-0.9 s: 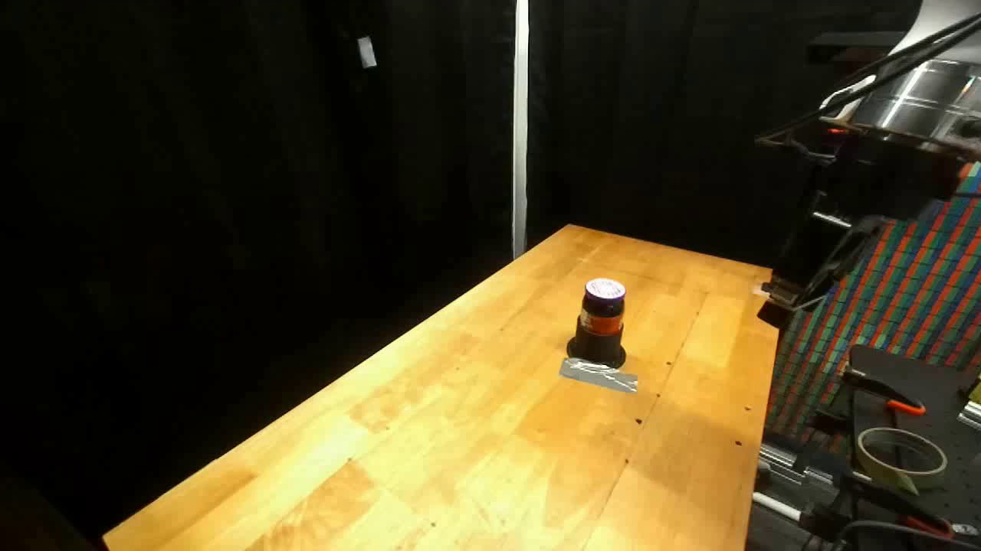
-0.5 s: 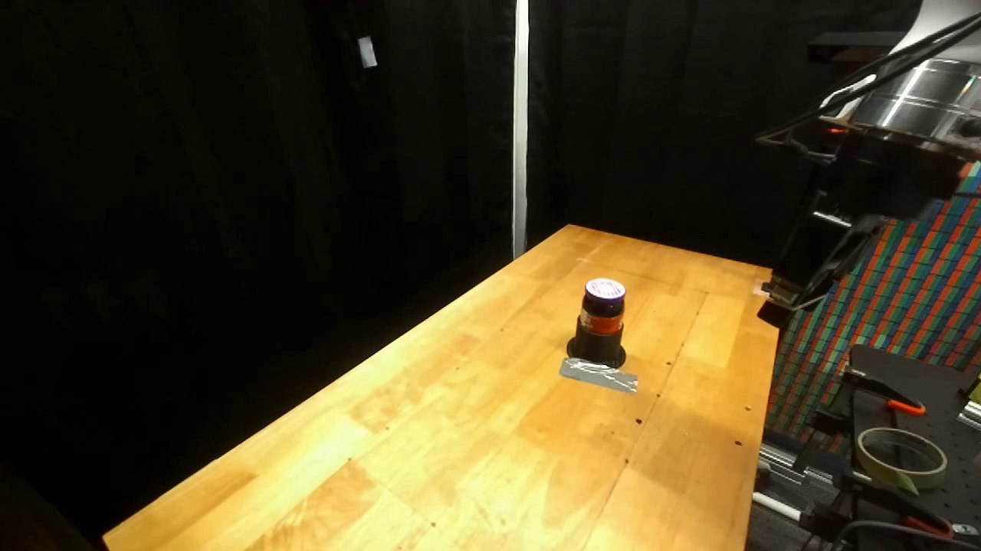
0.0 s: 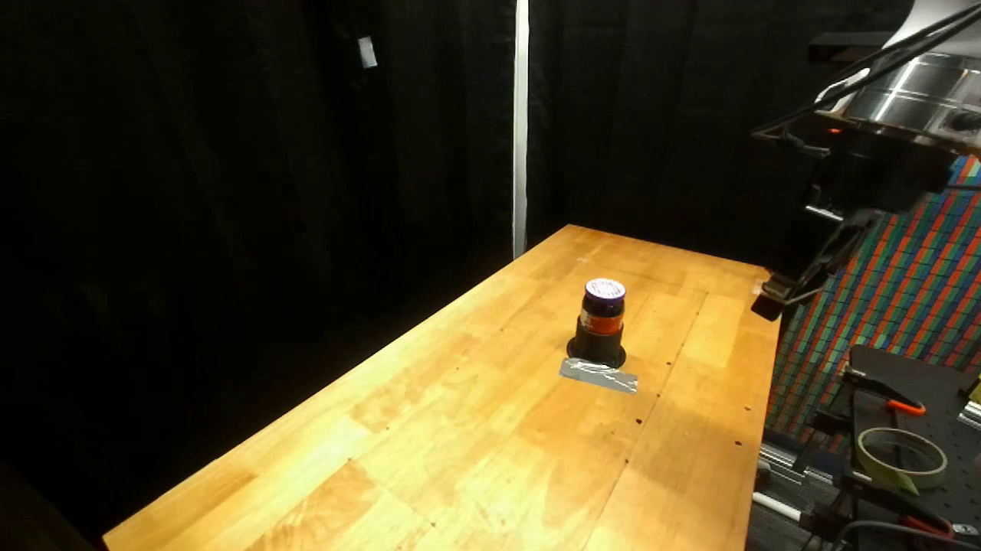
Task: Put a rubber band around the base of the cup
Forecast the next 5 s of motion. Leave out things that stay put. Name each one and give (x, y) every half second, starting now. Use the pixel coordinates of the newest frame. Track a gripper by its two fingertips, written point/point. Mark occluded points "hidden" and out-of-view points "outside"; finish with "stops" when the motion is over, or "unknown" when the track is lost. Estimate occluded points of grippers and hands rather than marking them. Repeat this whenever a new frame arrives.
rubber band: (791, 294) (698, 238) (620, 236) (599, 252) (594, 268) (588, 284) (594, 287) (605, 292) (611, 298) (614, 306) (610, 308)
gripper: (792, 300)/(761, 315) (716, 244)/(665, 256) (624, 241)/(575, 252) (623, 252)/(581, 272) (615, 266)/(579, 286) (607, 283)/(574, 304) (612, 290)/(580, 311) (626, 290)/(595, 313) (636, 291)/(606, 314) (644, 304)/(613, 325) (642, 317)/(626, 324)

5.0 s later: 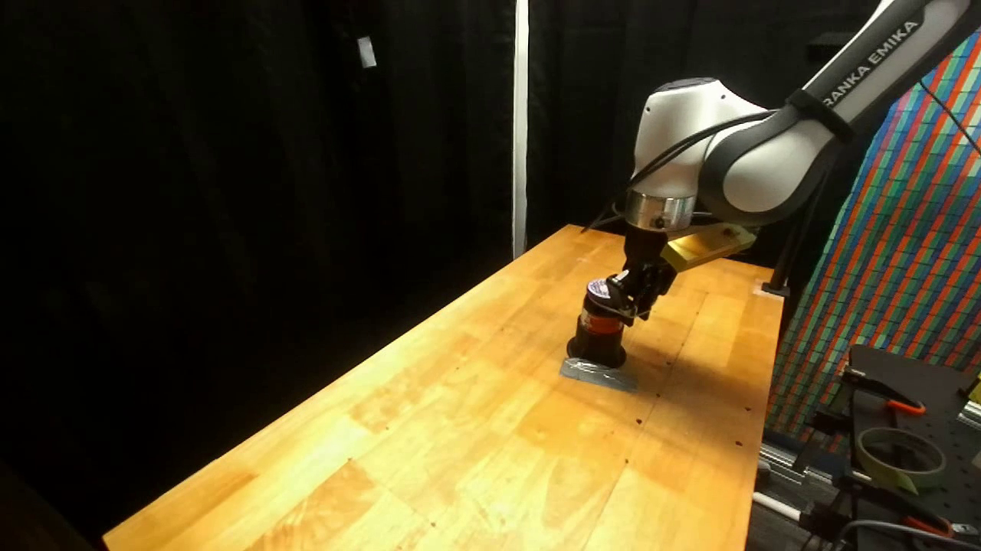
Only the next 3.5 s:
gripper: (642, 317)/(626, 324) (636, 308)/(632, 308) (639, 289)/(634, 289) (629, 292)/(624, 292) (635, 288)/(630, 288) (697, 348)/(671, 355) (724, 373)/(684, 391) (711, 336)/(669, 355)

